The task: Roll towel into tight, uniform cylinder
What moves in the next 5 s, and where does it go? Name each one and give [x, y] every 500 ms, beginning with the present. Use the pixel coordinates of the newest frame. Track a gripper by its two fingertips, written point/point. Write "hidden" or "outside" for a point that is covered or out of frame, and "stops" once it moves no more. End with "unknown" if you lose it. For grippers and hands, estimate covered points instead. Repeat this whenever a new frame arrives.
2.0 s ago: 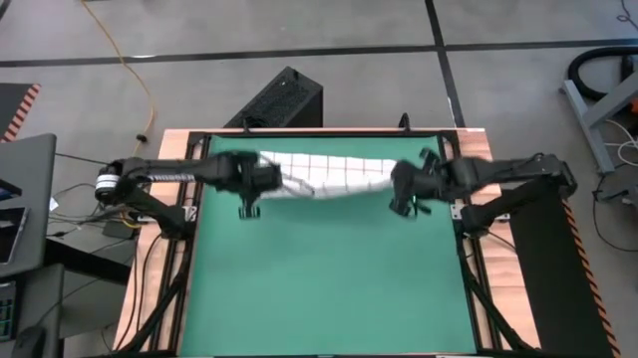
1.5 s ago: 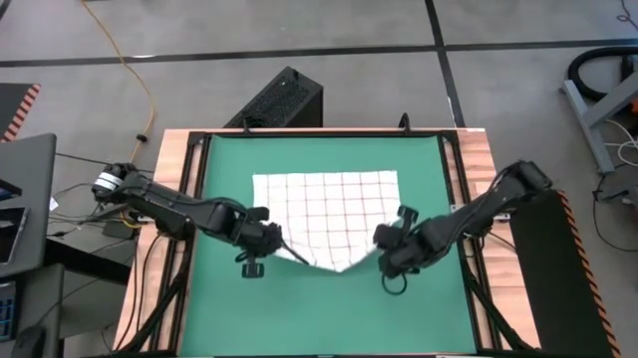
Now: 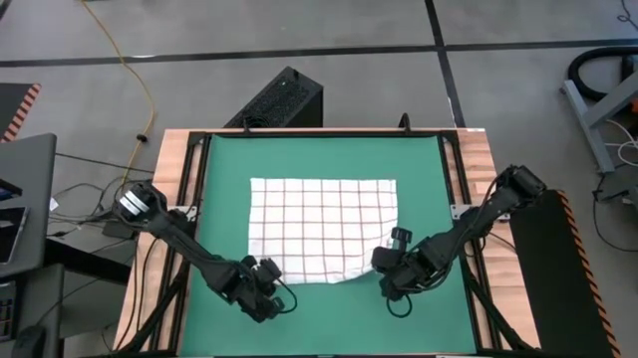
white checkered towel: [322, 230] [313, 231] [305, 232] [296, 234] [292, 234] [288, 234] [285, 236] [285, 242] stops
robot's left gripper: [278, 287]/[278, 287] [268, 278]/[268, 278] [276, 278]/[276, 278] [270, 281]/[270, 281] [264, 285]/[264, 285] [291, 273]/[291, 273] [308, 285]/[308, 285] [307, 290]/[307, 290] [295, 300]/[295, 300] [271, 300]/[271, 300] [274, 294]/[274, 294]
robot's right gripper: [380, 264]/[380, 264] [369, 270]/[369, 270] [340, 264]/[340, 264] [293, 264]/[293, 264] [284, 250]/[284, 250] [291, 239]/[291, 239] [283, 241]/[283, 241] [267, 256]/[267, 256] [271, 257]/[271, 257] [273, 251]/[273, 251] [265, 257]/[265, 257]

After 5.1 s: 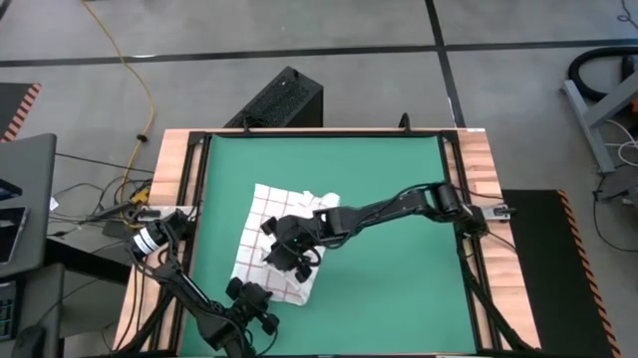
white checkered towel: [284, 243] [281, 246] [279, 247] [279, 249] [279, 251] [279, 251] [279, 252] [280, 252] [281, 252] [281, 252] [296, 250]
robot's left gripper: [274, 294]/[274, 294] [275, 297]/[275, 297] [276, 297]/[276, 297] [277, 299]/[277, 299] [278, 302]/[278, 302] [279, 303]/[279, 303] [284, 304]/[284, 304] [308, 311]/[308, 311] [262, 246]/[262, 246] [261, 267]/[261, 267] [279, 288]/[279, 288]
robot's right gripper: [264, 262]/[264, 262] [251, 269]/[251, 269] [251, 278]/[251, 278] [249, 277]/[249, 277] [251, 285]/[251, 284] [252, 289]/[245, 280] [259, 254]/[250, 238] [329, 246]/[321, 229] [341, 274]/[338, 257] [325, 293]/[327, 277] [338, 302]/[341, 286]

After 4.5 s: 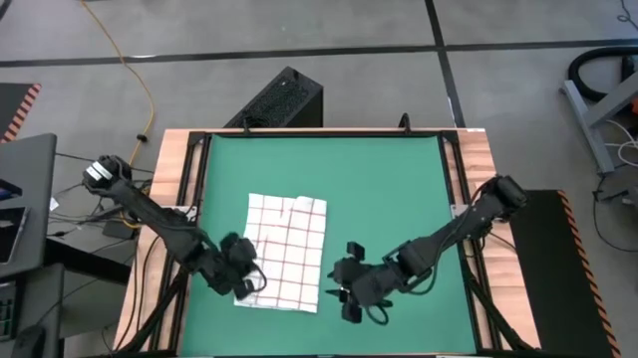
white checkered towel: [281, 252] [296, 250] [311, 249] [320, 249] stops
robot's left gripper: [261, 267]/[261, 267] [279, 288]/[279, 288] [329, 273]/[329, 273] [293, 276]/[293, 276] [297, 294]/[297, 294] [310, 301]/[310, 301] stops
robot's right gripper: [325, 293]/[327, 277] [338, 302]/[341, 286] [345, 302]/[348, 287] [330, 309]/[331, 293] [325, 310]/[324, 295] [326, 309]/[325, 295] [328, 314]/[326, 299] [327, 314]/[326, 299] [327, 313]/[326, 300] [327, 312]/[326, 303] [324, 316]/[323, 305]

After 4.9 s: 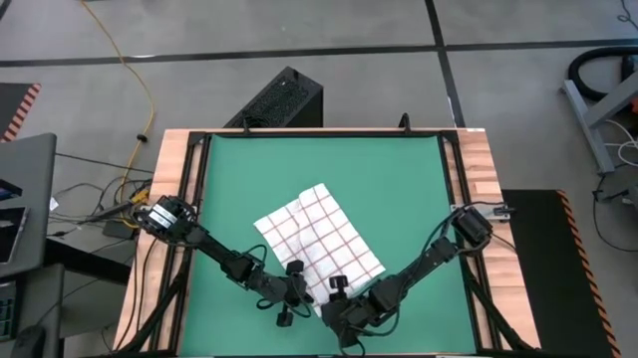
robot's right gripper: [324, 318]/[323, 307] [325, 310]/[324, 301] [323, 303]/[323, 302] [317, 312]/[317, 312] [322, 306]/[322, 305] [325, 286]/[325, 285] [322, 304]/[322, 303] [354, 236]/[354, 236] [330, 286]/[330, 285] [320, 305]/[320, 304] [329, 299]/[329, 299]

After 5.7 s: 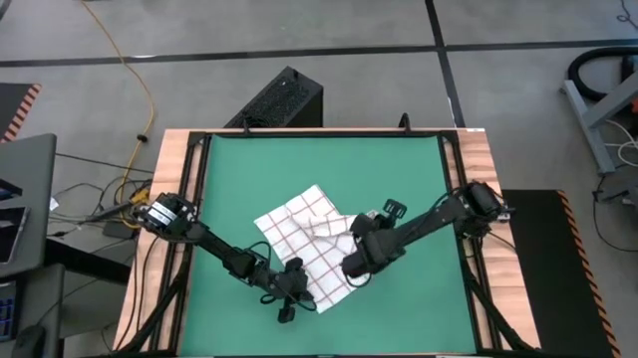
robot's left gripper: [307, 299]/[307, 299] [307, 299]/[307, 299] [310, 298]/[310, 298] [310, 298]/[310, 298] [310, 299]/[310, 299] [310, 301]/[310, 301] [309, 303]/[309, 303] [320, 303]/[320, 303] [321, 304]/[321, 304] [320, 303]/[320, 303] [321, 309]/[321, 309]
robot's right gripper: [380, 215]/[380, 215] [357, 225]/[357, 225] [329, 277]/[329, 276] [323, 300]/[323, 299] [322, 304]/[322, 304] [324, 306]/[324, 306] [325, 313]/[325, 308] stops

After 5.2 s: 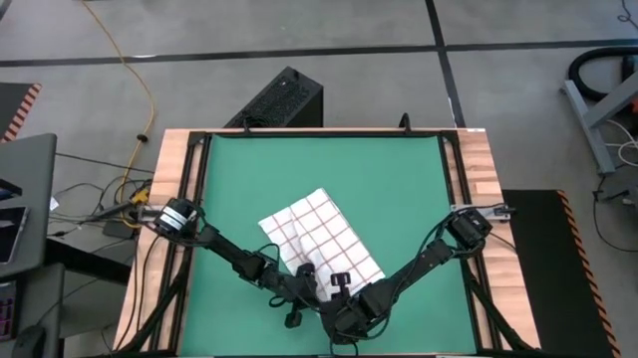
robot's right gripper: [332, 312]/[331, 306] [365, 292]/[364, 286] [381, 294]/[379, 284] [372, 285]/[368, 277] [369, 285]/[365, 277] [366, 283]/[362, 275] [366, 289]/[362, 281] [369, 283]/[367, 277] [372, 277]/[372, 276] [375, 274]/[375, 271] [376, 278]/[376, 271]

